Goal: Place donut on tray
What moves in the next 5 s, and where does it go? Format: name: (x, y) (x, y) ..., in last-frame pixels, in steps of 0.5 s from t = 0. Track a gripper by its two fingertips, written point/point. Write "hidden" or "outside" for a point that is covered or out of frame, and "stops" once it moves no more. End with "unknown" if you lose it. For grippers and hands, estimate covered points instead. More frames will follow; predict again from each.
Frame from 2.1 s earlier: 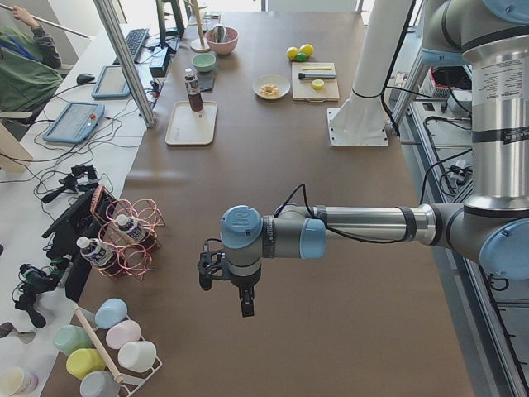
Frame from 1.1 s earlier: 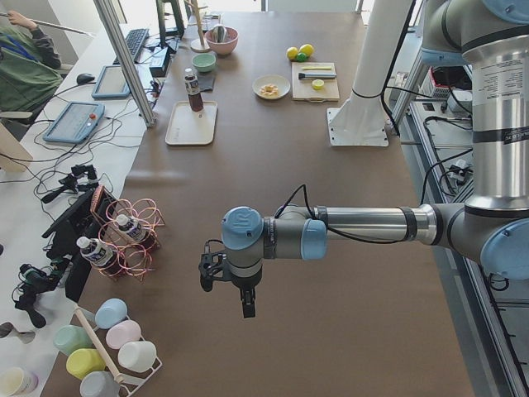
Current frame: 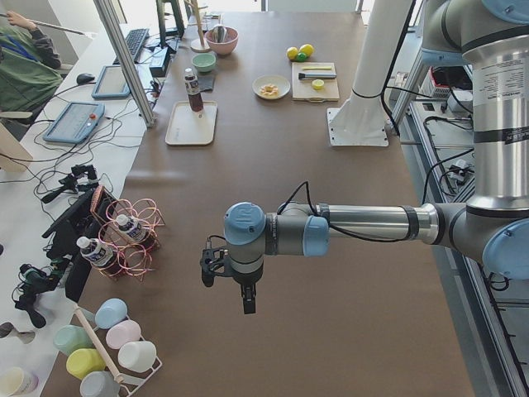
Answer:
left gripper: (250, 313)/(250, 309) (243, 308)/(243, 304) (241, 305)/(241, 301) (238, 301)/(239, 297) (236, 286)/(238, 282) (234, 270)/(237, 266) (234, 259)/(238, 256) (234, 253)/(238, 249) (234, 249)/(238, 246) (233, 246)/(237, 243) (233, 242)/(237, 240)
right gripper: outside outside outside outside outside outside outside (254, 45)/(254, 42) (262, 59)/(262, 56) (270, 73)/(270, 69) (272, 80)/(272, 76)

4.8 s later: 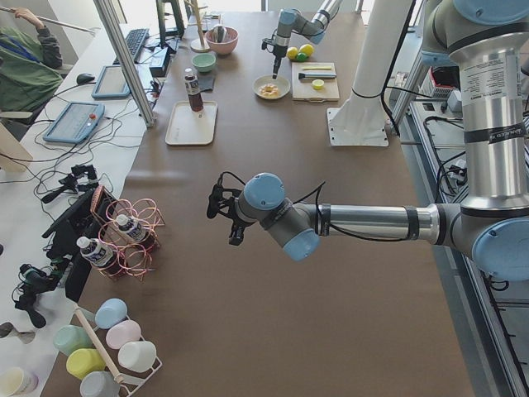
cream round plate: (271, 87) (265, 89) (259, 91) (250, 99) (250, 107) (250, 116) (249, 121) (248, 126) (246, 131) (238, 128) (231, 126)
golden glazed donut: (269, 90) (264, 93) (258, 95) (247, 103) (246, 112) (246, 121) (245, 127) (244, 132) (242, 136) (235, 133) (228, 130)
left gripper: (233, 244)/(237, 241) (233, 240)/(237, 238) (232, 237)/(236, 234) (232, 210)/(236, 208) (238, 192)/(242, 190) (245, 176)/(250, 174) (251, 170)/(255, 166) (257, 164)/(260, 159) (261, 157)/(265, 152) (254, 151)/(256, 145) (246, 144)/(248, 139)
right gripper: (274, 79)/(274, 76) (269, 80)/(269, 76) (263, 80)/(263, 77) (258, 87)/(259, 84) (261, 97)/(262, 93) (265, 107)/(267, 103) (265, 111)/(267, 108) (265, 115)/(267, 112) (264, 117)/(267, 115) (260, 104)/(264, 103) (256, 90)/(261, 91)

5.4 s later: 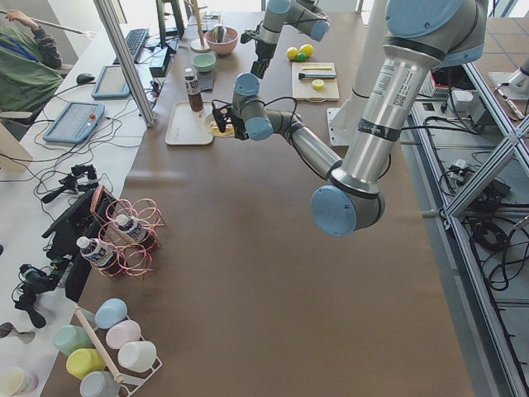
cream round plate: (224, 124) (199, 129) (178, 131) (181, 124) (184, 124) stops
golden glazed donut: (222, 127) (198, 132) (179, 134) (181, 127) stops
left gripper: (240, 139)/(241, 134) (216, 139)/(217, 135) (196, 138)/(197, 134) (197, 129)/(197, 125) (204, 133)/(205, 128) (213, 140)/(215, 133) (219, 181)/(221, 175) (225, 235)/(226, 230) (230, 290)/(231, 285) (231, 305)/(232, 300) (232, 311)/(233, 307)
right gripper: (253, 79)/(259, 81) (242, 61)/(245, 60) (234, 43)/(235, 39) (240, 25)/(240, 21) (243, 19)/(243, 16) (246, 16)/(246, 12) outside outside outside outside outside

